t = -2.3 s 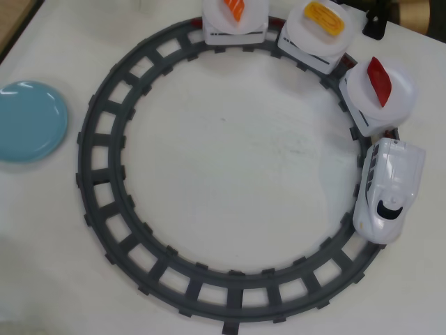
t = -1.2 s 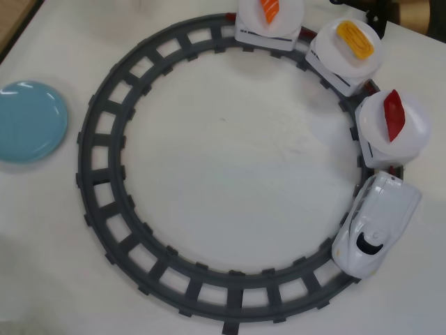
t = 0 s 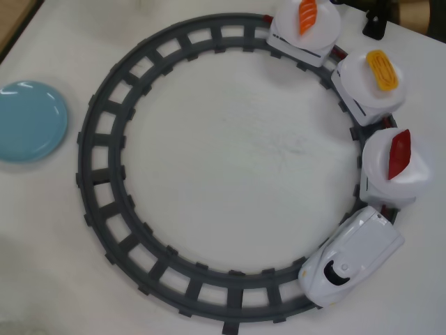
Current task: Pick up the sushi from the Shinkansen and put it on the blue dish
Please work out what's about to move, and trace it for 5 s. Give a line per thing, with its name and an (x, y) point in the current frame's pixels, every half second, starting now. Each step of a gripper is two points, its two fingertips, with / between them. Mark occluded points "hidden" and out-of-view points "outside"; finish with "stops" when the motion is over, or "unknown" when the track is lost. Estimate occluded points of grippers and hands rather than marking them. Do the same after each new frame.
red tuna sushi: (399, 154) (398, 171) (394, 187) (389, 203) (381, 218) (371, 233) (359, 247) (345, 259) (330, 270) (313, 278) (294, 285)
yellow egg sushi: (382, 70) (390, 85) (398, 100) (403, 117) (407, 134) (408, 152) (407, 171) (403, 189) (398, 207) (390, 223) (380, 238)
orange salmon sushi: (307, 15) (322, 22) (335, 30) (349, 40) (360, 51) (371, 64) (382, 78) (390, 93) (396, 109) (401, 126) (403, 142)
white toy Shinkansen train with plate cars: (361, 147) (362, 159) (361, 172) (359, 185) (355, 198) (349, 210) (342, 222) (333, 233) (323, 243) (311, 251) (298, 258)
white robot gripper: outside outside outside outside outside outside outside (14, 214)/(22, 235) (57, 211)/(66, 232) (116, 268)/(117, 290) (240, 308)/(236, 330)

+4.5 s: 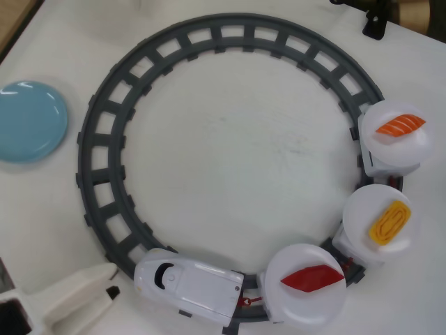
red tuna sushi: (313, 278) (294, 285) (274, 289) (253, 290) (232, 290) (212, 286) (192, 283) (179, 277) (129, 241) (61, 192) (0, 149)
yellow egg sushi: (390, 223) (380, 238) (367, 253) (351, 266) (334, 277) (315, 284) (297, 292) (278, 297) (259, 300) (237, 298) (215, 295)
orange salmon sushi: (401, 126) (403, 142) (404, 161) (401, 178) (396, 196) (389, 211) (381, 227) (372, 242) (360, 255) (345, 267) (328, 278)
white toy Shinkansen train with plate cars: (311, 251) (298, 258) (282, 264) (267, 267) (251, 268) (235, 268) (219, 267) (205, 264) (191, 259) (176, 251) (162, 243)
white robot gripper: (116, 268)/(117, 290) (240, 308)/(236, 330) (247, 306)/(238, 331) (240, 286)/(231, 316) (228, 273)/(220, 305) (211, 272)/(203, 299) (193, 271)/(186, 293) (178, 267)/(172, 288) (121, 231)/(120, 252) outside outside

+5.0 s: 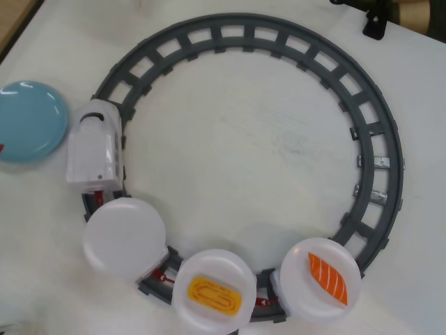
red tuna sushi: (0, 149) (0, 130) (2, 120) (8, 119) (15, 120) stops
yellow egg sushi: (215, 295) (194, 289) (174, 282) (156, 271) (140, 259) (126, 244) (112, 228) (100, 211) (94, 193) (87, 175) (84, 156)
orange salmon sushi: (328, 278) (309, 286) (290, 293) (269, 296) (248, 297) (227, 295) (205, 290) (185, 285) (167, 275) (150, 264) (134, 252)
white toy Shinkansen train with plate cars: (162, 243) (150, 233) (139, 222) (130, 210) (123, 197) (118, 183) (115, 169) (112, 155) (114, 141) (115, 127) (119, 114)
white robot gripper: outside outside (0, 112)/(4, 135) (3, 112)/(9, 134) (8, 110)/(16, 136) outside outside outside outside outside outside

